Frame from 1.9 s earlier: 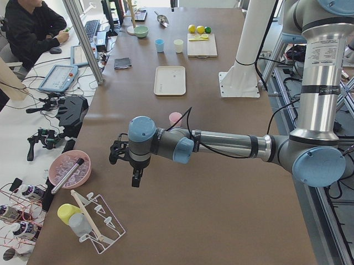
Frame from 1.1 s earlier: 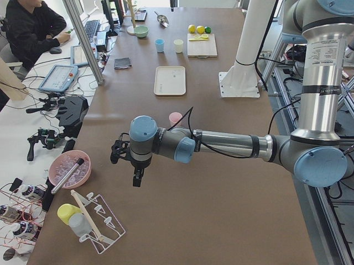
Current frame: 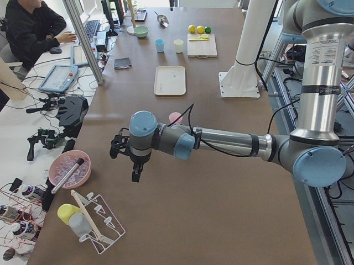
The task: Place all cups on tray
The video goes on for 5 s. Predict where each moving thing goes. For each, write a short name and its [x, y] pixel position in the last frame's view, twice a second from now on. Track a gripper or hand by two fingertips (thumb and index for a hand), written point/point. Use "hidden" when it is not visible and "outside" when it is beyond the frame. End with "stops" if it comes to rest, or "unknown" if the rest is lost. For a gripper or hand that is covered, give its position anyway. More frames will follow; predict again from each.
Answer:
hand on the right: [71, 31]/[76, 35] [70, 33]/[75, 36] [70, 34]/[75, 36] [70, 32]/[74, 35] [70, 33]/[75, 35] [70, 33]/[75, 36] [70, 34]/[75, 36] [66, 29]/[71, 31] [57, 18]/[61, 18] [47, 6]/[51, 5] [43, 2]/[47, 0]
robot's left gripper: [137, 179]/[141, 160] [137, 167]/[143, 149] [137, 163]/[144, 145] [139, 152]/[146, 135] [147, 140]/[152, 125] [157, 132]/[160, 118] [157, 130]/[160, 116] [158, 130]/[161, 115] [164, 126]/[166, 113] [170, 124]/[173, 111] [173, 126]/[175, 113]
robot's right gripper: [172, 12]/[173, 8] [170, 10]/[171, 6] [170, 8]/[170, 4] [171, 8]/[172, 5] [171, 9]/[171, 5] [172, 16]/[173, 12] [174, 30]/[174, 26] [177, 38]/[176, 34] [177, 42]/[176, 37] [178, 42]/[177, 37] [179, 44]/[178, 39]

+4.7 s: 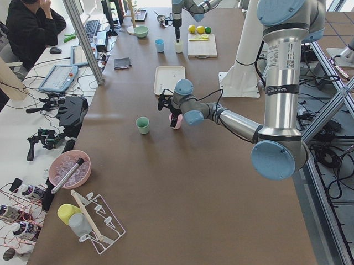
pink cup: [175, 120] [175, 120] [175, 120] [175, 120] [174, 117] [171, 103] [167, 89] [170, 84] [176, 83] [181, 81] [180, 81]
pale yellow cup: [179, 46] [179, 46] [179, 46] [174, 43] [170, 41] hidden hidden hidden hidden [172, 67] [172, 67]
hand on the right: [43, 2]/[47, 0] [44, 2]/[48, 0] [44, 2]/[49, 0] [44, 2]/[49, 0] [44, 2]/[49, 0] [44, 2]/[49, 0] [44, 2]/[49, 0] [47, 2]/[51, 0] [50, 3]/[54, 1] [53, 3]/[58, 2] outside
robot's left gripper: [172, 125]/[174, 112] [173, 126]/[175, 114] [173, 126]/[175, 116] [173, 128]/[175, 118] [176, 124]/[176, 123] [171, 114]/[171, 114] [166, 93]/[166, 93] [170, 84]/[170, 83] [178, 81]/[178, 81] [182, 84]/[182, 84] [181, 86]/[181, 85]
robot's right gripper: [178, 43]/[177, 37] [179, 45]/[178, 42] [178, 45]/[178, 45] [174, 41]/[174, 41] [170, 42]/[170, 42] [169, 50]/[169, 49] [173, 61]/[172, 61] [172, 66]/[172, 65] [167, 63]/[168, 58] [159, 50]/[160, 46] [153, 39]/[155, 33]

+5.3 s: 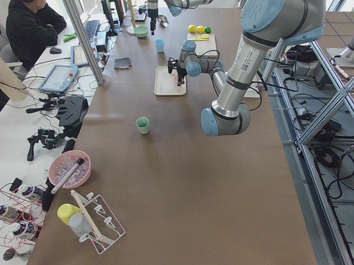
blue cup: [160, 46] [160, 46] [160, 46] [160, 46] hidden hidden hidden [154, 49] [155, 52] [159, 58] [161, 61]
hand on the right: outside outside outside outside outside outside outside outside [56, 15]/[60, 17] [68, 30]/[74, 33] [70, 32]/[75, 35]
robot's left gripper: [179, 86]/[178, 85] [176, 86]/[176, 86] [175, 87]/[175, 83] [172, 86]/[171, 78] [166, 85]/[165, 77] [153, 90]/[154, 82] [143, 107]/[146, 98] [134, 123]/[139, 114] [136, 134]/[140, 125] [138, 134]/[142, 125] [143, 130]/[145, 122]
robot's right gripper: [153, 36]/[154, 30] [152, 34]/[153, 28] [154, 37]/[155, 31] [160, 43]/[161, 37] [161, 46]/[161, 42] [157, 43]/[157, 43] [155, 41]/[155, 41] [155, 45]/[155, 45] [157, 49]/[157, 48] [160, 53]/[160, 53] [162, 57]/[163, 57]

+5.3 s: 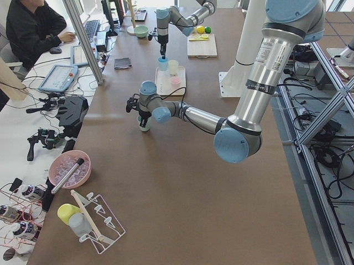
green cup: [144, 123] [147, 109] [150, 95] [153, 82] [157, 80] [160, 80] stops
robot's left gripper: [143, 128]/[145, 123] [141, 114]/[141, 114] [142, 96]/[142, 95] [153, 86]/[153, 86] [162, 84]/[162, 83] [160, 83]/[160, 83] [160, 85]/[160, 79] [151, 86]/[153, 76] [138, 101]/[141, 89] [133, 119]/[137, 107] [132, 148]/[138, 133]
robot's right gripper: [164, 59]/[164, 59] [163, 61]/[163, 61] [162, 62]/[162, 61] [157, 59]/[160, 54] [154, 52]/[158, 47] [154, 49]/[158, 45] [156, 43]/[159, 38] [163, 29]/[165, 25] [164, 24]/[166, 19] [168, 15]/[169, 10] [171, 4]/[174, 1]

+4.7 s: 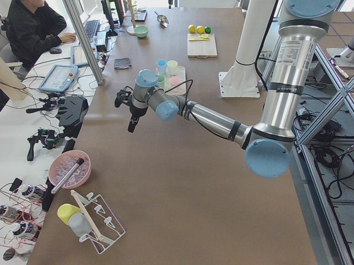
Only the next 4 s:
hand on the right: [70, 33]/[76, 36] [70, 34]/[75, 36] [70, 34]/[75, 37] [70, 34]/[74, 37] [68, 30]/[72, 32] [67, 28]/[71, 30] [66, 29]/[71, 31] [68, 31]/[73, 34] [69, 34]/[75, 36]
robot's left gripper: [131, 131]/[137, 118] [135, 156]/[140, 141] [143, 172]/[146, 154] [147, 183]/[153, 164] [143, 179]/[148, 160] [141, 179]/[145, 160] stops
robot's right gripper: [170, 9]/[172, 6] [173, 3]/outside [177, 3]/outside stops

